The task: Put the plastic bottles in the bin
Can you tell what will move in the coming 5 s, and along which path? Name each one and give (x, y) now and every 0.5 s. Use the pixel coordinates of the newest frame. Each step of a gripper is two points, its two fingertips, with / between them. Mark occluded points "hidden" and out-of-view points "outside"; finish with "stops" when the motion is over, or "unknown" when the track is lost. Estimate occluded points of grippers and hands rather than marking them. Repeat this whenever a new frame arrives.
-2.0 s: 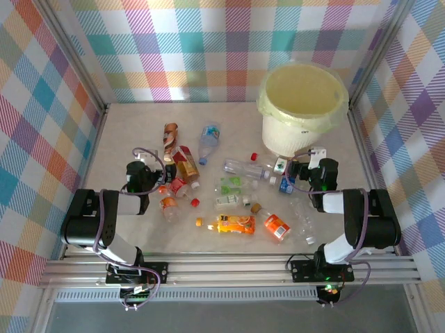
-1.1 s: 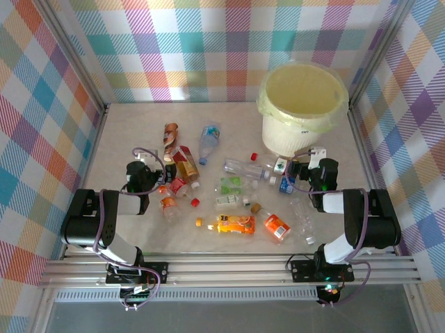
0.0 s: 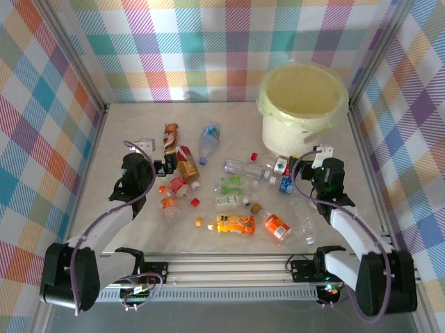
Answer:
clear bottle with orange label and gold cap: (272, 223) (272, 223) (272, 223) (272, 223) (272, 223) (271, 223) (271, 222) (271, 200) (268, 150) (276, 103) (291, 78)
robot's left gripper: (147, 151)/(172, 152) (173, 164)/(195, 165) (191, 192)/(207, 195) (206, 230)/(222, 235) (219, 237)/(236, 245) (221, 232)/(238, 239) (218, 232)/(235, 239) (220, 234)/(237, 241) (224, 233)/(240, 240) stops
robot's right gripper: (297, 153)/(321, 155) (281, 168)/(306, 172) (276, 201)/(298, 202) (266, 219)/(288, 216) (265, 226)/(286, 222) (264, 228)/(284, 224) (263, 226)/(278, 223) (264, 212)/(278, 209) (256, 156)/(272, 151) (266, 102)/(282, 100) (285, 70)/(301, 72)

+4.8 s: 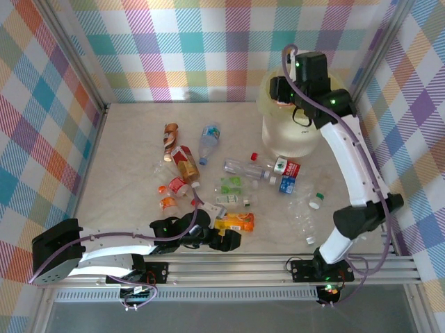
clear bottle with orange label and gold cap: (286, 80) (297, 75) (297, 85) (296, 93) hidden hidden hidden hidden hidden hidden hidden
clear unlabelled bottle with white cap: (302, 221) (302, 221) (302, 221) (302, 221) (302, 221) (302, 221) (302, 221) (302, 221) (302, 221) (297, 223) (291, 226)
robot's left gripper: (225, 232)/(242, 239) (224, 229)/(241, 237) (223, 231)/(240, 239) (223, 233)/(241, 241) (226, 228)/(244, 235) (224, 224)/(242, 234) (223, 222)/(239, 238) (231, 228)/(244, 245) (234, 230)/(247, 247) stops
robot's right gripper: (278, 80)/(294, 80) (293, 76)/(307, 78) (293, 92)/(306, 94) (290, 94)/(303, 97) (286, 94)/(306, 97) (297, 80)/(320, 83) (290, 116)/(313, 117) (297, 170)/(319, 175) (292, 203)/(313, 210) (285, 205)/(306, 211) (275, 211)/(297, 215)

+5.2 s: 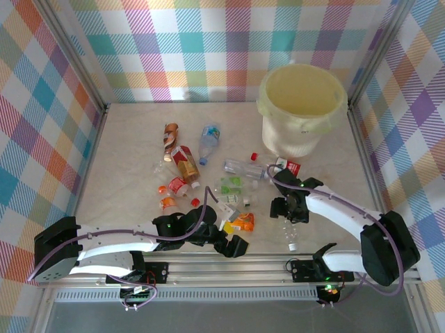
clear unlabelled bottle with white cap: (289, 227) (288, 222) (283, 189) (278, 156) (283, 105) (289, 77) (291, 78) (291, 93) hidden hidden hidden
robot's left gripper: (236, 230)/(250, 246) (236, 230)/(250, 246) (236, 227)/(251, 242) (232, 213)/(247, 228) (222, 202)/(240, 216) (218, 199)/(238, 212) (219, 199)/(240, 212) (221, 200)/(242, 214) (224, 201)/(244, 216) (228, 202)/(248, 219) (228, 203)/(247, 222)
robot's right gripper: (276, 211)/(296, 215) (280, 210)/(295, 211) (276, 187)/(291, 187) (268, 139)/(282, 137) (273, 85)/(290, 84) (292, 57)/(309, 57) (289, 70)/(304, 71) (288, 92)/(301, 92) (286, 103)/(299, 104) (284, 101)/(301, 103) (285, 97)/(305, 100)

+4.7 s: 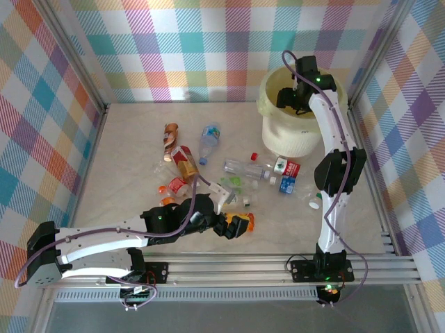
orange juice bottle with yellow cap: (227, 221) (227, 221) (227, 221) (227, 221) (227, 221) (227, 221) (228, 223) (229, 226) (230, 227) (232, 228) (244, 218)
robot's left gripper: (229, 202)/(248, 220) (227, 204)/(246, 223) (223, 205)/(241, 226) (216, 209)/(232, 232) (216, 210)/(227, 234) (216, 211)/(224, 234) (214, 213)/(222, 235) (215, 219)/(225, 241) (216, 222)/(226, 242) (218, 226)/(228, 243) (230, 226)/(241, 236)
robot's right gripper: (284, 100)/(302, 102) (287, 91)/(309, 94) (290, 94)/(314, 96) (274, 136)/(297, 134) (273, 176)/(291, 174) (272, 188)/(288, 185) (271, 191)/(288, 189) (271, 193)/(288, 190) (271, 193)/(287, 191) stops

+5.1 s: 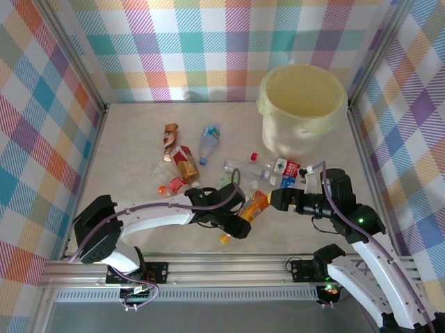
orange juice bottle with yellow cap: (247, 215) (258, 202) (260, 200) (264, 199) (274, 179) (289, 134) (298, 86) (298, 75) (292, 85) hidden (300, 121)
robot's left gripper: (234, 222)/(246, 231) (253, 214)/(264, 216) (259, 213)/(270, 213) (257, 212)/(272, 214) (238, 193)/(255, 208) (214, 189)/(231, 211) (208, 186)/(228, 205) (211, 182)/(231, 200) (211, 183)/(232, 199) (213, 185)/(233, 201) (216, 184)/(236, 202)
robot's right gripper: (269, 192)/(286, 194) (265, 186)/(279, 191) (260, 177)/(271, 183) (261, 176)/(269, 180) (272, 161)/(284, 163) (286, 110)/(304, 110) (300, 63)/(320, 64) (299, 50)/(317, 51) (287, 74)/(303, 74) (288, 89)/(310, 91) (293, 81)/(317, 84)

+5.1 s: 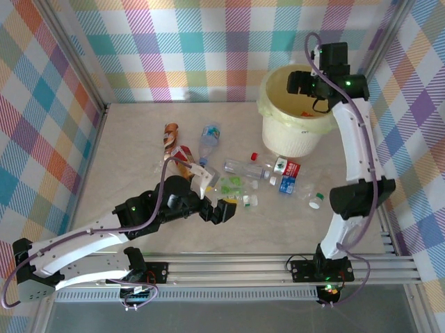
clear bottle with green label and white cap: (321, 189) (321, 189) (321, 189) (321, 189) (321, 189) (321, 189) (322, 189) (321, 188) (312, 180) (297, 149) (294, 100)
robot's left gripper: (217, 182)/(236, 201) (229, 161)/(246, 184) (237, 175)/(247, 200) (238, 177)/(248, 202) (232, 174)/(246, 198) (233, 174)/(246, 197) (234, 175)/(247, 197) (232, 173)/(246, 195) (223, 163)/(240, 186) stops
robot's right gripper: (295, 79)/(319, 82) (297, 120)/(322, 124) (298, 177)/(322, 184) (313, 178)/(333, 189) (314, 176)/(332, 188) (317, 175)/(334, 186) (321, 175)/(334, 183) (325, 174)/(337, 181) (314, 166)/(326, 172) (288, 136)/(302, 138) (289, 83)/(306, 84)

